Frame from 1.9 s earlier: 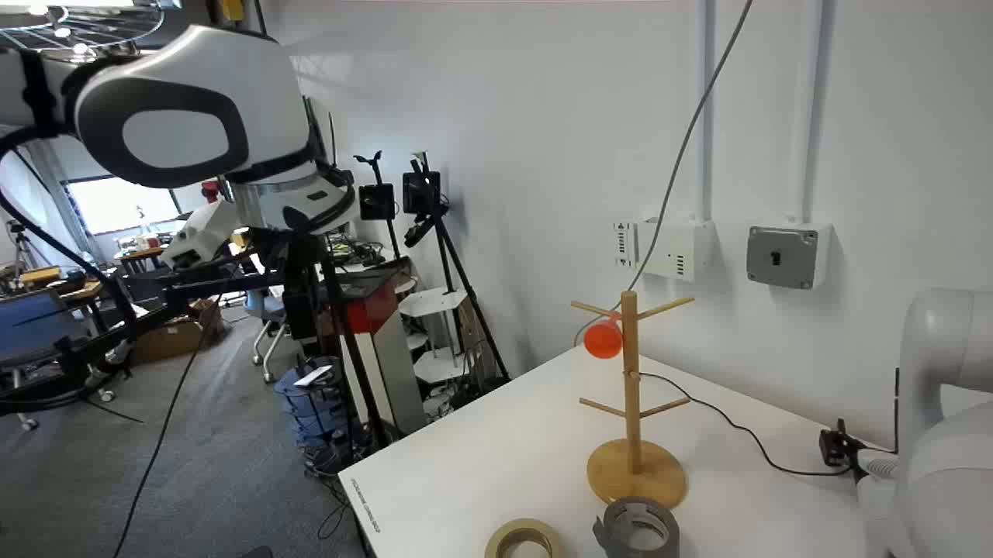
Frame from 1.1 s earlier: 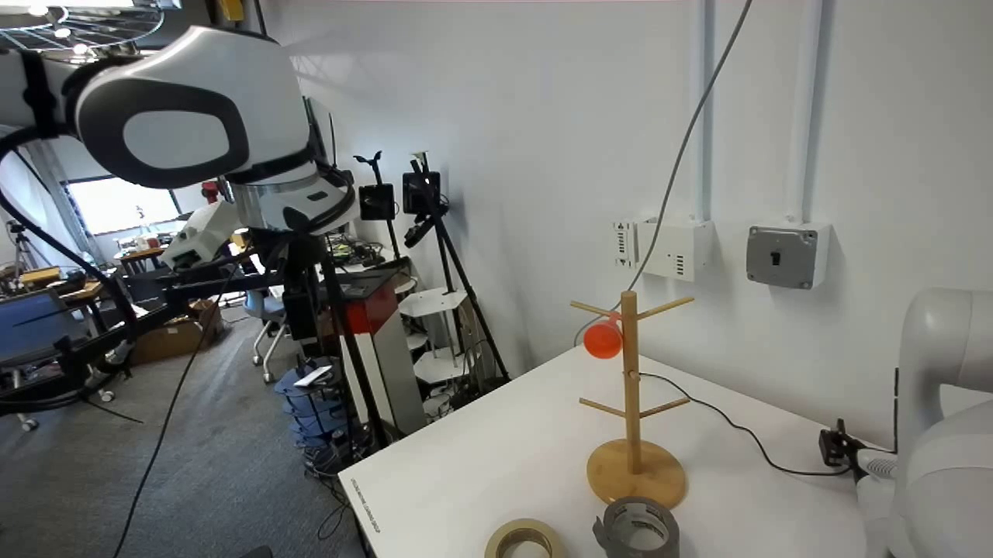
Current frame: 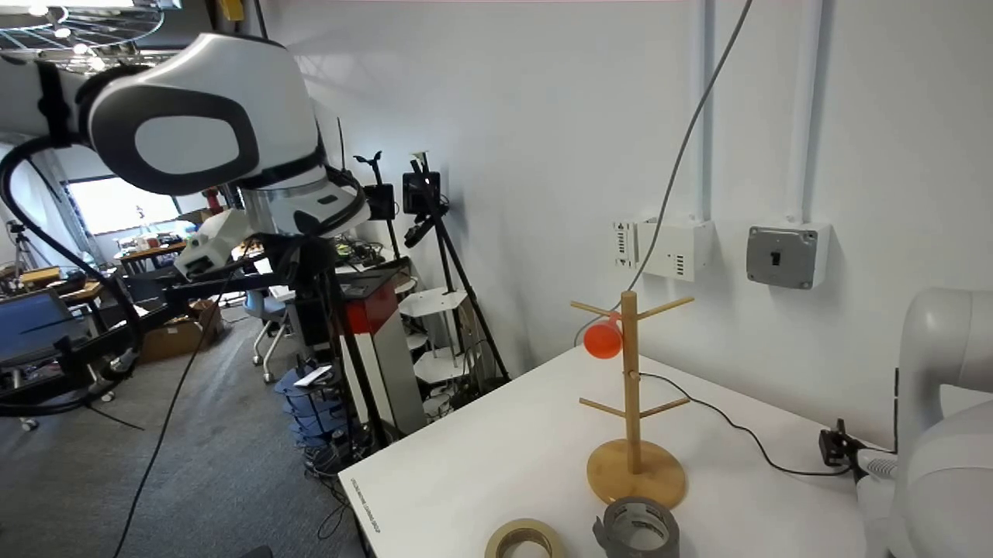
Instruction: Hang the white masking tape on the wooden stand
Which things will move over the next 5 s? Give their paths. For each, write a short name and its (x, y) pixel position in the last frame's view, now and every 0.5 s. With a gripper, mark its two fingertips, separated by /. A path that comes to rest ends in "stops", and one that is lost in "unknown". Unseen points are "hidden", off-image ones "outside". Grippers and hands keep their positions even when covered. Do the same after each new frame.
gripper: (329, 359)/(328, 323) (381, 384)/(373, 353) (413, 389)/(399, 361) (419, 404)/(405, 375) (464, 437)/(445, 407) (477, 440)/(457, 410) (484, 495)/(466, 457) (490, 533)/(471, 491) (498, 541)/(478, 501) (522, 541)/(500, 503) (531, 546)/(511, 511)

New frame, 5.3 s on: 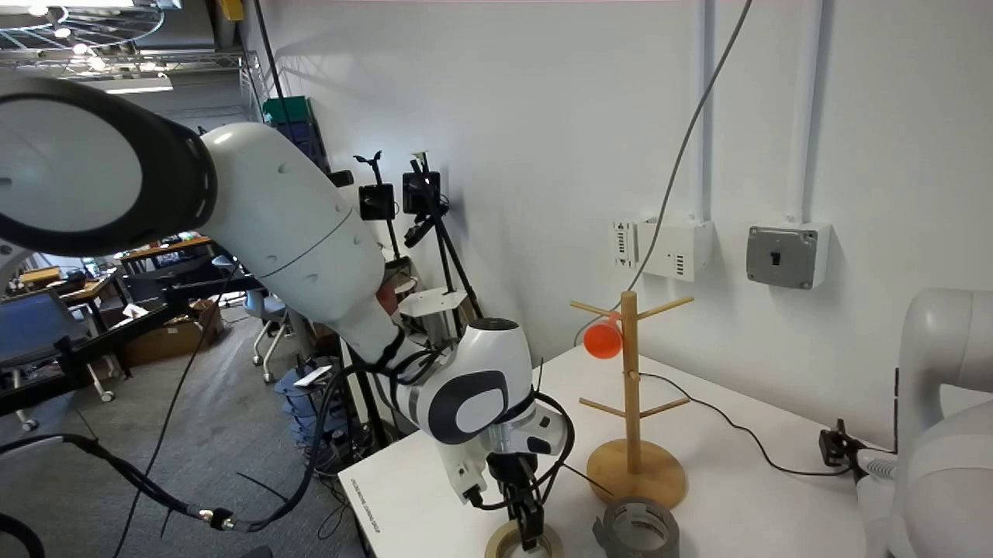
white masking tape roll: (524, 553) (514, 537) (504, 521) (495, 503) (502, 464) (517, 432) (535, 410) (553, 404) (573, 413) (593, 421) (606, 425)
gripper: (530, 545)/(516, 521) (526, 539)/(520, 528) (507, 532)/(501, 522) (486, 488)/(479, 480) (485, 451)/(477, 445) (505, 429)/(496, 427) (518, 410)/(508, 410) (544, 399)/(534, 401) (559, 414)/(549, 416) (566, 410)/(555, 413) (576, 405)/(544, 412)

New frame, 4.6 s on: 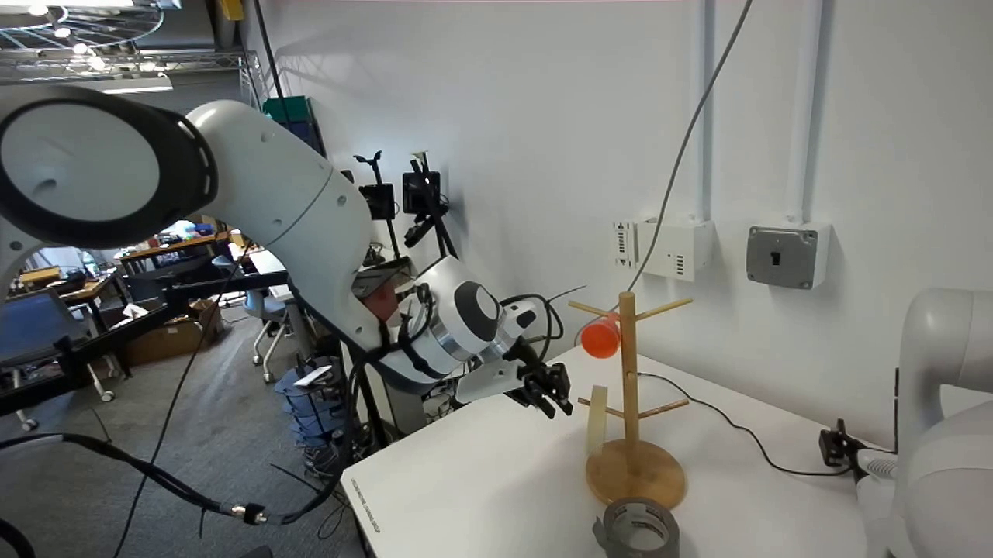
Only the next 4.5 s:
white masking tape roll: (597, 423) (608, 426) (618, 429) stops
gripper: (569, 410)/(554, 413) (576, 405)/(541, 412) (548, 418)/(514, 416) (522, 399)/(489, 393) (495, 371)/(464, 363) (488, 356)/(457, 343) stops

